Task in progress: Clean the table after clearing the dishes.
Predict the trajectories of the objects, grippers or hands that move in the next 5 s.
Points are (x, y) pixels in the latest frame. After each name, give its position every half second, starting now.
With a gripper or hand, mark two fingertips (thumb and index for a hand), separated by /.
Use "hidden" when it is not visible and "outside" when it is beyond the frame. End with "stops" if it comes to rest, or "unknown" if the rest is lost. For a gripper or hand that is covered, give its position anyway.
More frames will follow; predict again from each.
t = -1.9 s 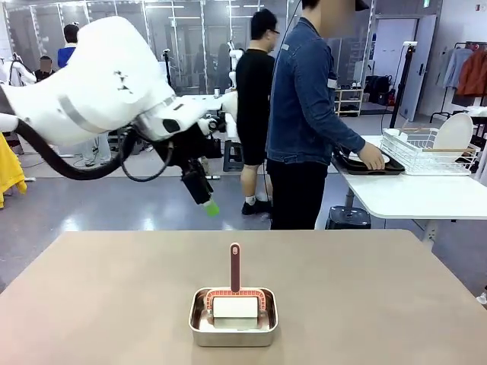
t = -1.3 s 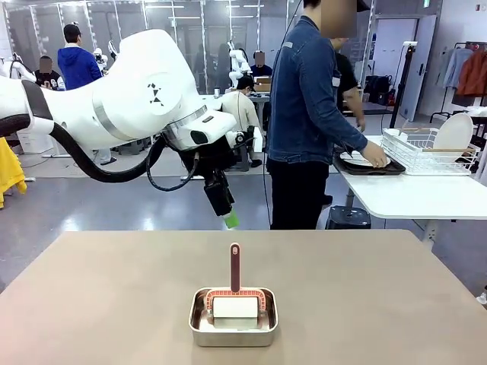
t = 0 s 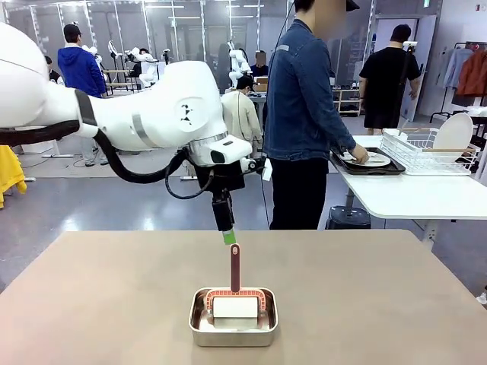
pink lint roller: (235, 293) (235, 293) (235, 293) (235, 293) (235, 293) (233, 286) (229, 276) (200, 224) (159, 239) (157, 259) (155, 256)
dark gray dishcloth: hidden (348, 121) (364, 110) (357, 117) (355, 115) (351, 115) (346, 117) (339, 121) hidden hidden (350, 125)
metal utensil: (355, 160) (361, 133) (359, 111) (362, 112) (362, 111) (373, 108) (391, 104) (399, 129) (398, 135) stops
metal utensil: (360, 154) (360, 154) (360, 154) (360, 154) (360, 154) (360, 154) (360, 154) (360, 154) (360, 154) (360, 154) (364, 132)
human hand on the left: (364, 157)/(364, 163) (366, 133)/(367, 138) (361, 111)/(364, 115) (358, 113)/(361, 118) (358, 112)/(361, 117) (370, 108)/(373, 113) (390, 102)/(393, 107) (402, 119)/(402, 125) (380, 129)/(380, 136) (364, 152)/(361, 159) (368, 130)/(369, 135)
robot's left gripper: (232, 242)/(232, 223) (237, 253)/(237, 235) (237, 266)/(238, 251) (235, 274)/(235, 268) (236, 269)/(236, 267) (235, 271)/(235, 268) (230, 260)/(229, 257) (191, 201)/(187, 203) (142, 218)/(137, 222) (141, 245)/(136, 249) (138, 240)/(133, 244)

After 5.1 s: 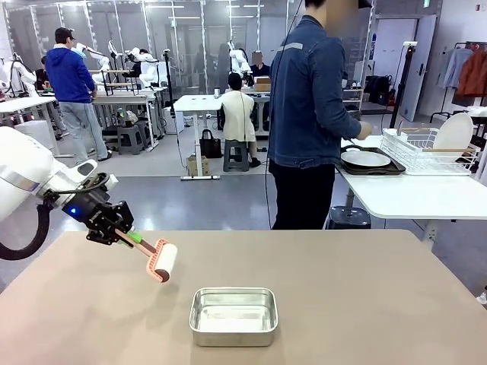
pink lint roller: (154, 255) (158, 273) (143, 277) (105, 276) (59, 273) (27, 260) (6, 237) (17, 237) (28, 237) (53, 238) (137, 240)
white plate: (365, 158) (365, 158) (365, 158) (365, 158) (365, 158) (365, 158) (365, 158) (364, 153) (364, 148) (364, 144) (368, 139)
dark gray dishcloth: (350, 125) (368, 130) (368, 120) (360, 119) (346, 120) (341, 122) hidden hidden hidden (359, 130) (363, 131)
metal utensil: (364, 127) (366, 124) (371, 115) (363, 114) (373, 108) (392, 107) (391, 122) (394, 127) (398, 132) (400, 135) (400, 135)
human hand on the left: (368, 125)/(371, 131) (361, 124)/(362, 129) (368, 114)/(371, 119) (361, 114)/(364, 118) (373, 108)/(377, 113) (392, 107)/(394, 113) (390, 116)/(391, 123) (384, 125)/(385, 132) (378, 134)/(378, 141) (373, 140)/(372, 147) (370, 135)/(369, 141)
human hand on the right: outside (361, 121)/(368, 126) (360, 112)/(368, 117) (358, 112)/(365, 116) outside outside outside outside outside outside (355, 124)/(361, 129)
robot's left gripper: (138, 241)/(133, 245) (143, 258)/(138, 262) (127, 265)/(123, 270) (86, 266)/(82, 270) (36, 264)/(33, 268) outside outside outside outside (34, 220)/(34, 223) (125, 215)/(128, 213)

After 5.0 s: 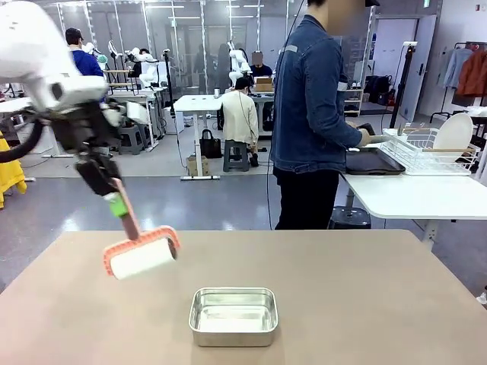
pink lint roller: (137, 240) (198, 260) (223, 276) (224, 283) (225, 291) stops
white plate: (368, 139) (369, 135) (371, 142) (402, 139) (432, 135) (446, 134) (438, 136) stops
dark gray dishcloth: (363, 131) (369, 123) (363, 129) (357, 135) (350, 141) (346, 144) hidden (344, 142) stops
human hand on the left: (370, 135)/(369, 141) (366, 134)/(365, 140) (373, 140)/(372, 147) (403, 128)/(403, 136) (434, 116)/(435, 126) (455, 113)/(457, 123) (443, 131)/(447, 139) (364, 172)/(361, 182) (313, 182)/(307, 190) (329, 180)/(324, 188) (321, 179)/(316, 188)
human hand on the right: (355, 124)/(361, 129) (357, 117)/(364, 122) (352, 119)/(360, 125) outside outside outside outside outside (336, 139)/(341, 141) outside outside
robot's left gripper: (125, 215)/(128, 213) (191, 237)/(193, 233) (217, 253)/(218, 248) (223, 265)/(223, 260) (223, 278)/(224, 270) (222, 277)/(223, 258) (222, 271)/(223, 249) (222, 271)/(223, 249) (222, 271)/(223, 249) (222, 271)/(223, 249) (207, 246)/(205, 231)

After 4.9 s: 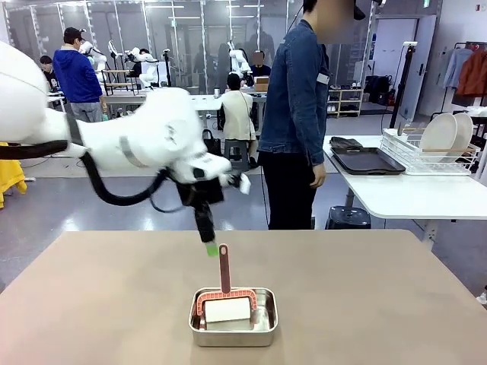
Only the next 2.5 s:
human hand on the left: (324, 178)/(319, 187) (309, 185)/(304, 193) (230, 211)/(226, 220) (196, 211)/(194, 220) (190, 224)/(186, 231) (186, 225)/(183, 234)
human hand on the right: outside (320, 170)/(318, 179) (299, 188)/(301, 195) (285, 207)/(286, 215) (286, 225)/(289, 233) (279, 227)/(282, 236)
robot's left gripper: (216, 258)/(215, 240) (140, 212)/(141, 214) (32, 222)/(36, 234) outside stops

